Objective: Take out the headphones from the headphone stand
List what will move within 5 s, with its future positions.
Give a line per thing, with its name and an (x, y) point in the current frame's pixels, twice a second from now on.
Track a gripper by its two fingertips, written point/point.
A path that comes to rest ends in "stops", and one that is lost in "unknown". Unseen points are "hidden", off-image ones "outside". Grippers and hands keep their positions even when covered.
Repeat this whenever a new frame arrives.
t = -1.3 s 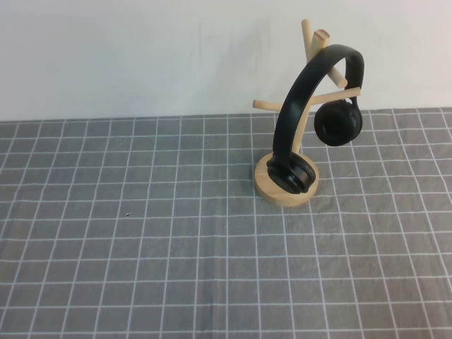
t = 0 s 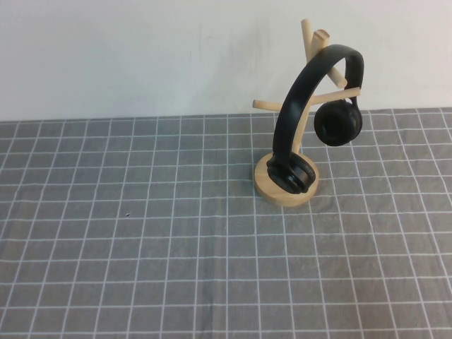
black headphones: (315, 119) (315, 119) (315, 119) (315, 119) (315, 119) (315, 119) (315, 119) (315, 119) (317, 117) (356, 106) (391, 130)
robot's right gripper: outside outside outside outside (369, 132)/(369, 132) (385, 108)/(385, 108) (370, 77)/(376, 71) (341, 86)/(367, 63) (333, 64)/(340, 58) (363, 22)/(367, 18) outside

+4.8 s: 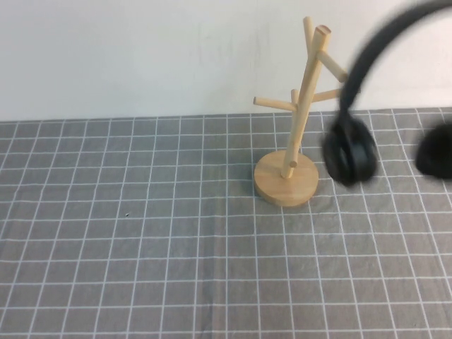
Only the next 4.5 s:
black headphones: (394, 96) (387, 181) (381, 266) stops
robot's right gripper: outside (420, 250)/(424, 248) (396, 244)/(413, 237) (445, 179)/(450, 177) outside outside outside outside outside outside

